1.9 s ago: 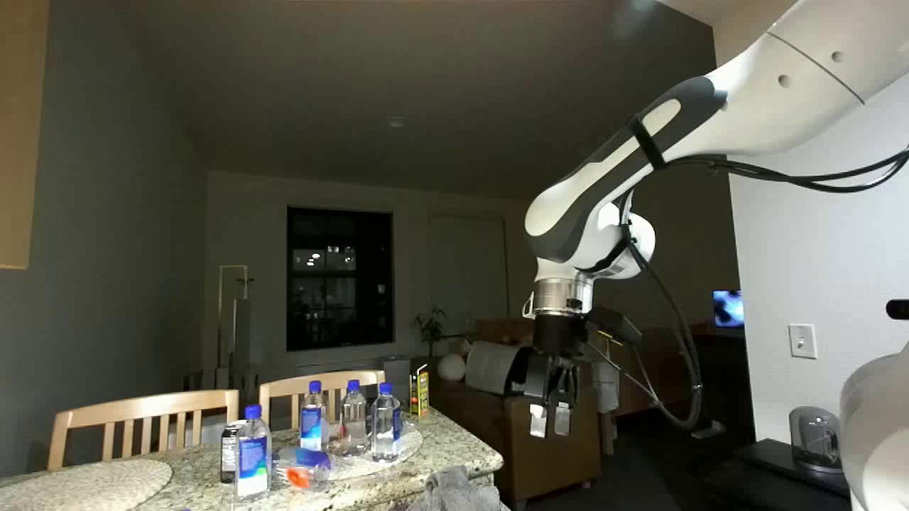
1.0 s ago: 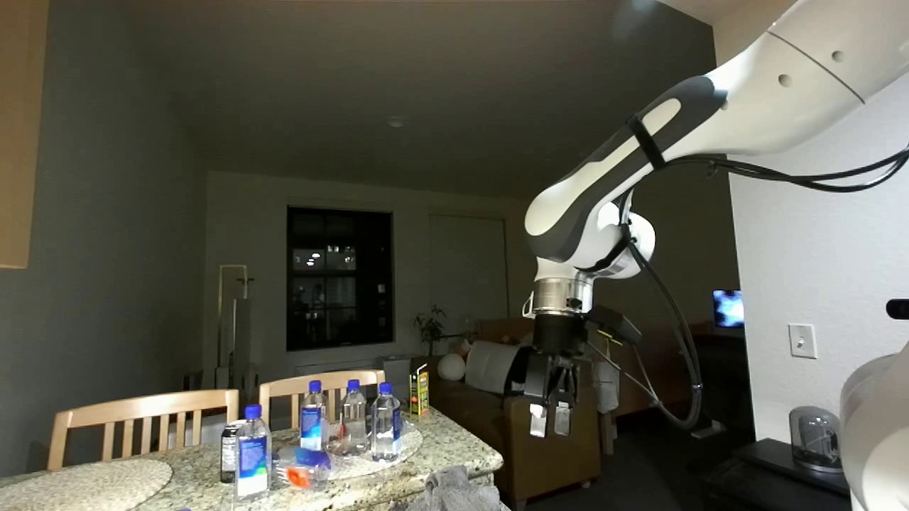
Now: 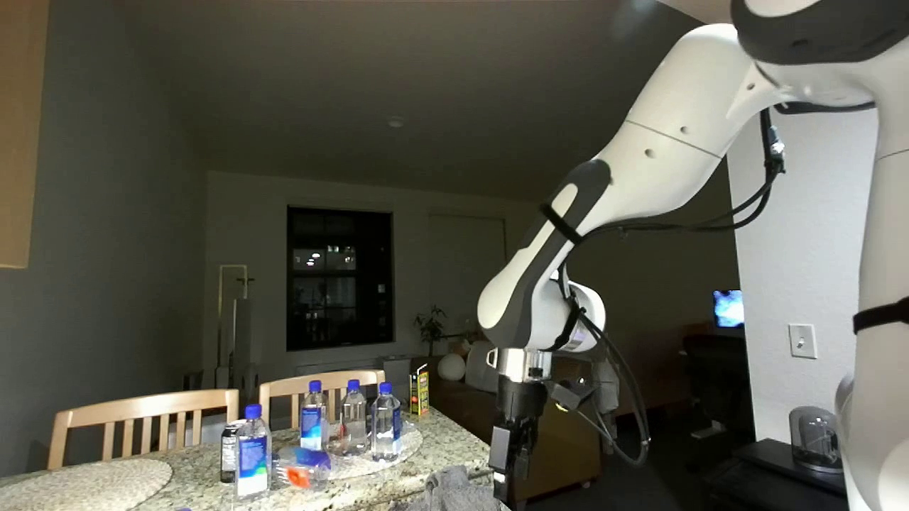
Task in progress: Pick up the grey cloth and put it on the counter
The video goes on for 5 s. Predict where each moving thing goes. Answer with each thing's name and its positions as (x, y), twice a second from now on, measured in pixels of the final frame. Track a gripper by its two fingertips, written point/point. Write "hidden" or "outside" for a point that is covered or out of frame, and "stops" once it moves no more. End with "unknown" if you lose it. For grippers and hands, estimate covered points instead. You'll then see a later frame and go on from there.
gripper: (521, 477)/(502, 496) outside outside outside outside outside outside outside outside outside outside

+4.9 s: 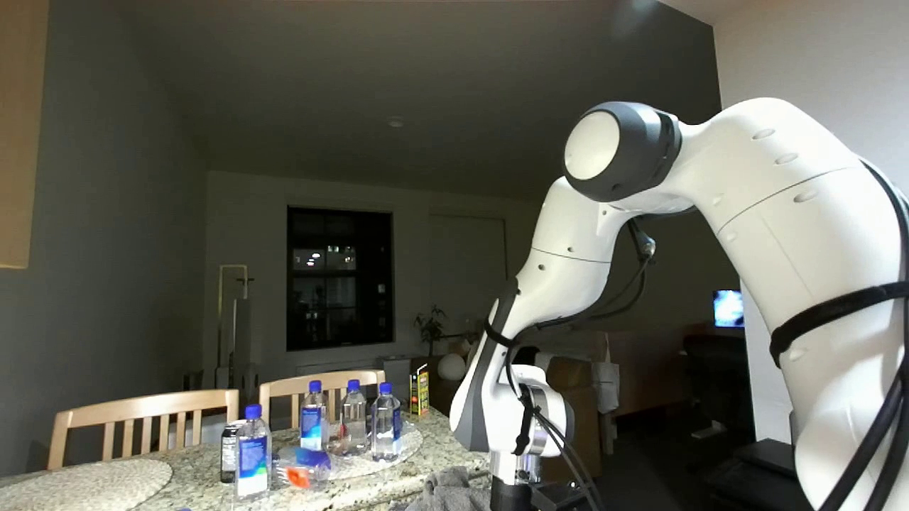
gripper: outside outside outside outside outside (457, 503)/(452, 503) (435, 434)/(431, 433) (392, 397)/(388, 396) (448, 439)/(430, 436) (480, 485)/(444, 480) outside

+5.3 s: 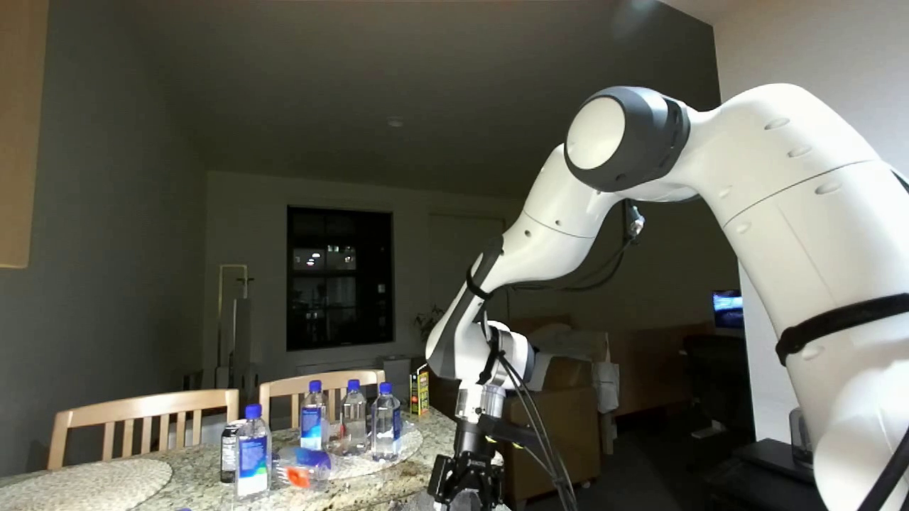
gripper: outside outside outside outside outside/(419, 510) (412, 473)/(407, 471) (396, 456)/(392, 453) (419, 465)/(404, 459) (454, 459)/(425, 447) (464, 474)/(431, 465) (473, 492)/(439, 484)

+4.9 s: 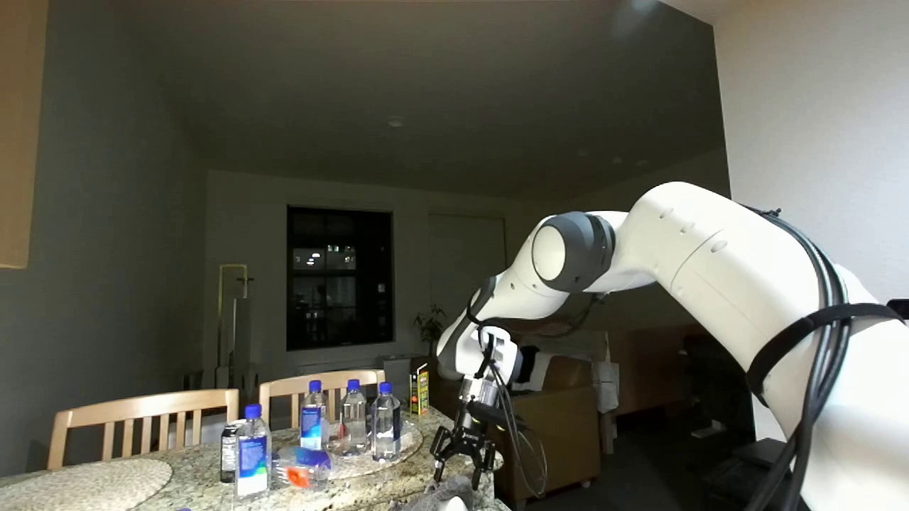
grey cloth: (439, 500) (438, 500) (435, 499) (428, 496) (410, 484) (372, 464) (329, 467) (285, 475) (273, 497) hidden hidden
gripper: (473, 489)/(439, 481) (467, 508)/(432, 501) (445, 510)/(422, 504) (436, 502)/(430, 500) (418, 469)/(413, 467) (380, 421)/(374, 419) (340, 408)/(334, 405) (292, 439)/(284, 437) (264, 495)/(254, 494) outside outside

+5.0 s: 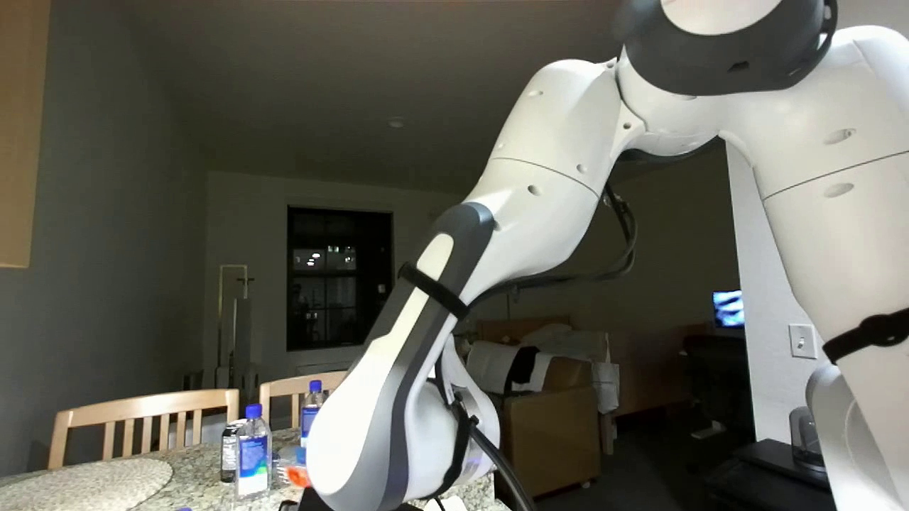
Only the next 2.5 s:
gripper: outside outside outside outside outside (418, 481)/(356, 500)

